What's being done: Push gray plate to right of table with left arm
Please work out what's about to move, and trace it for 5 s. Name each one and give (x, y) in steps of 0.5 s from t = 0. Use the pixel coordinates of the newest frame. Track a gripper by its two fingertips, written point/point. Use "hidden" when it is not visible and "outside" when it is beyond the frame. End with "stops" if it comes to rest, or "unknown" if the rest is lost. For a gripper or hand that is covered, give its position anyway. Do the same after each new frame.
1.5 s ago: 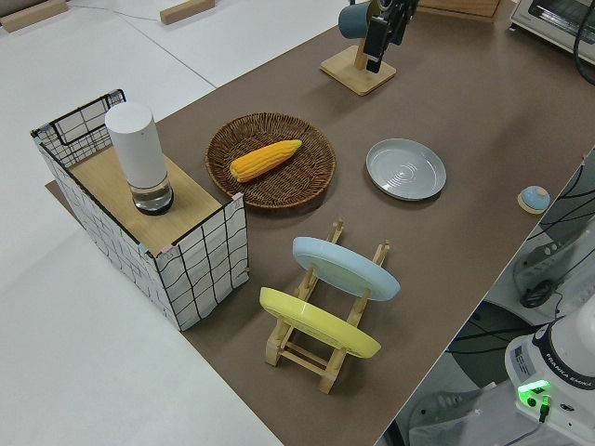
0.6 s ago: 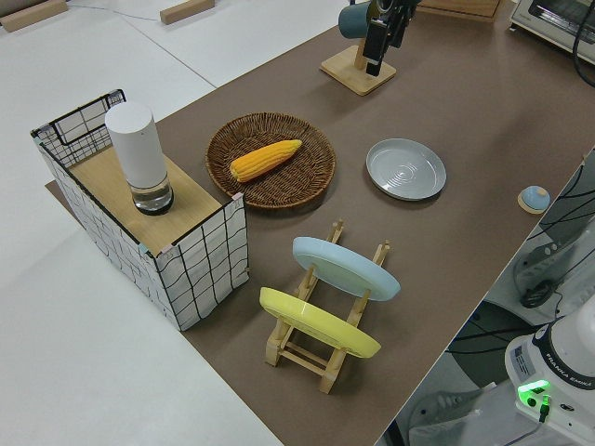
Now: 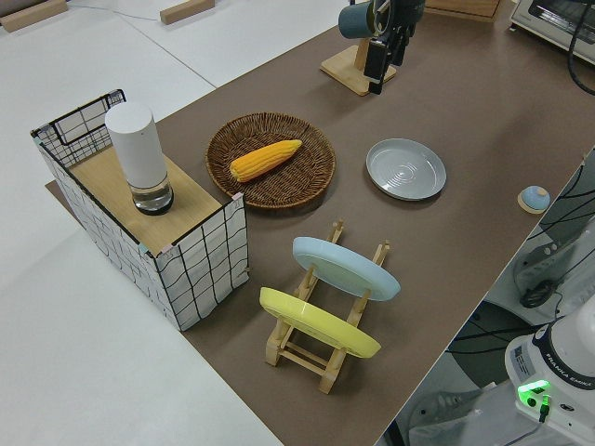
gray plate: (406, 169) (406, 169) (406, 169) (406, 169) (406, 169) (406, 169) (406, 170) (406, 170) (414, 165) (432, 154) (448, 143)
black robot gripper: (375, 92)/(396, 64) (375, 127)/(395, 100) (376, 163)/(395, 136) (377, 196)/(394, 170) (380, 203)/(398, 177) (384, 202)/(396, 184) (387, 198)/(393, 190) (389, 197)/(392, 192) (397, 191)/(400, 187) (417, 180)/(419, 176) (436, 168)/(438, 164)

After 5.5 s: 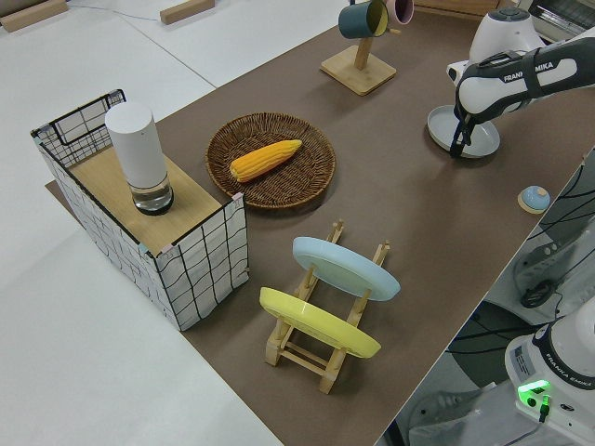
gray plate: (464, 131) (471, 124) (479, 117) (485, 111) (486, 107) (488, 103) stops
black robot gripper: (455, 156)/(456, 152) (463, 149)/(465, 145) (471, 142)/(473, 138) (478, 135)/(481, 131) (480, 134)/(486, 124) (482, 132)/(491, 117) (479, 130)/(490, 112) (466, 129)/(479, 108) (425, 128)/(442, 105) (384, 128)/(405, 102) (356, 119)/(380, 91)

